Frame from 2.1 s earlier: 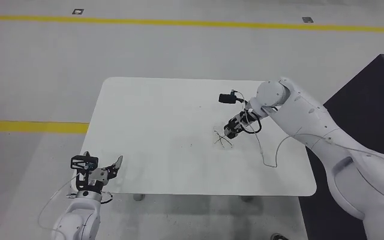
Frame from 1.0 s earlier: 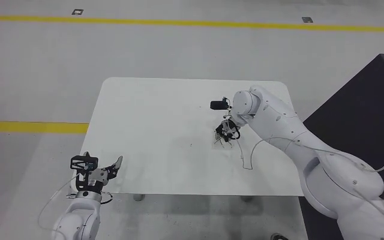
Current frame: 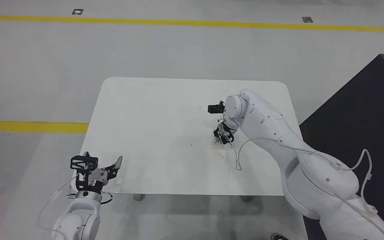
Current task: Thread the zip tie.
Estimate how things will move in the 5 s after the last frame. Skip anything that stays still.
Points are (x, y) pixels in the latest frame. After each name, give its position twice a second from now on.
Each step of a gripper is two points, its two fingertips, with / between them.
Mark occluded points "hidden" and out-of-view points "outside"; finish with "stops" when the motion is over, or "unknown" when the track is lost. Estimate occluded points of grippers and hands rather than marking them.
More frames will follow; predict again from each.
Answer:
black zip tie: (220, 139) (220, 139) (219, 138) (219, 137) (219, 137) (219, 137) (219, 138) (217, 137) (212, 134) stops
robot's right gripper: (215, 141)/(220, 141) (216, 142)/(221, 141) (218, 143)/(219, 143) (220, 136)/(221, 136) (215, 140)/(218, 138) (215, 142)/(220, 140) (216, 144)/(220, 142) (218, 144)/(219, 144) (219, 139)/(219, 139) (204, 131)/(204, 131) (207, 132)/(208, 132)

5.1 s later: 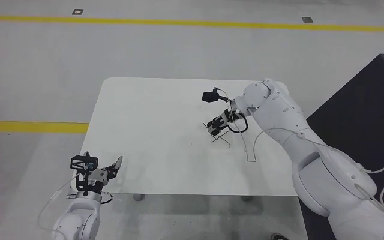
black zip tie: (210, 133) (188, 145) (189, 144) (185, 151) (179, 160) (168, 173) (165, 174) (171, 175) (187, 181) (198, 183) (188, 170)
robot's right gripper: (207, 132)/(208, 132) (186, 144)/(186, 144) (188, 143)/(188, 143) (175, 150)/(175, 150) (178, 161)/(178, 161) (163, 173)/(164, 173) (170, 180)/(170, 179) (165, 187)/(164, 186) (192, 207)/(192, 205) (212, 185)/(212, 183) (212, 131)/(212, 130)

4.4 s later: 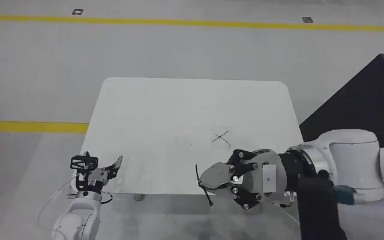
black zip tie: (200, 185) (190, 172) (180, 159) (185, 170) (196, 169) (205, 215) (197, 159) (188, 187) (211, 124) (245, 114) (279, 105)
robot's right gripper: (197, 189)/(197, 187) (223, 126)/(224, 125) (177, 160)/(177, 159) (183, 173)/(183, 172) (195, 167)/(196, 166) (203, 234)/(203, 233) (193, 162)/(193, 160) (184, 189)/(184, 188) (206, 126)/(206, 125) (262, 108)/(263, 107) (282, 96)/(282, 96)

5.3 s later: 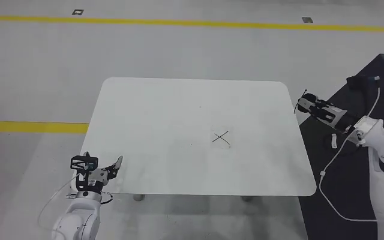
black zip tie: (221, 137) (221, 137) (221, 137) (221, 137) (221, 137) (221, 137) (221, 137) (221, 137) (219, 138) (217, 139) (213, 140)
black zip tie: (223, 139) (223, 139) (223, 139) (223, 139) hidden (223, 139) (223, 139) (223, 139) (220, 139) (217, 138) (213, 139)
clear plastic box: (221, 137) (221, 137) (221, 137) (221, 137) (221, 137) (221, 137) (221, 137) (221, 137) (219, 136) (217, 135) (213, 136)
robot's left gripper: (85, 154)/(124, 157) (95, 149)/(132, 156) (156, 119)/(189, 139) (159, 119)/(192, 139) (203, 115)/(232, 134) (206, 124)/(236, 137) (191, 134)/(224, 139) (194, 131)/(221, 134) (203, 136)/(218, 138) (210, 133)/(211, 133) (201, 133)/(202, 133)

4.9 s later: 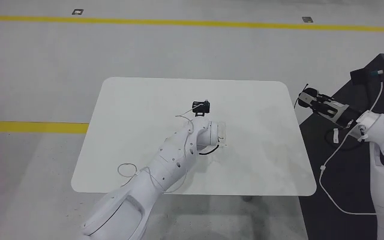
black zip tie: (215, 139) (203, 141) hidden hidden hidden hidden hidden hidden hidden hidden hidden
black zip tie: (215, 137) (205, 143) (202, 149) hidden hidden hidden hidden hidden (203, 151) stops
clear plastic box: (215, 134) (204, 142) (201, 147) (201, 149) hidden hidden hidden (201, 149) stops
robot's left gripper: (204, 132)/(204, 132) (191, 139)/(191, 139) (190, 147)/(190, 147) (181, 141)/(207, 143) (183, 132)/(216, 143) (196, 140)/(223, 154) (195, 139)/(224, 154) (195, 144)/(205, 148) (196, 145)/(206, 149) (194, 145)/(205, 149) (195, 145)/(203, 147)

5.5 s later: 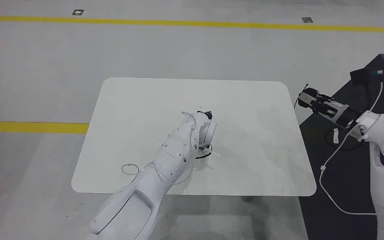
robot's left gripper: (196, 146)/(201, 147) (203, 144)/(204, 144) (209, 140)/(209, 140) (208, 141)/(208, 141) (206, 146)/(206, 146) (209, 145)/(210, 145) (213, 147)/(213, 147) (208, 146)/(208, 146) (210, 147)/(210, 148) (206, 137)/(218, 154) (203, 135)/(216, 149)

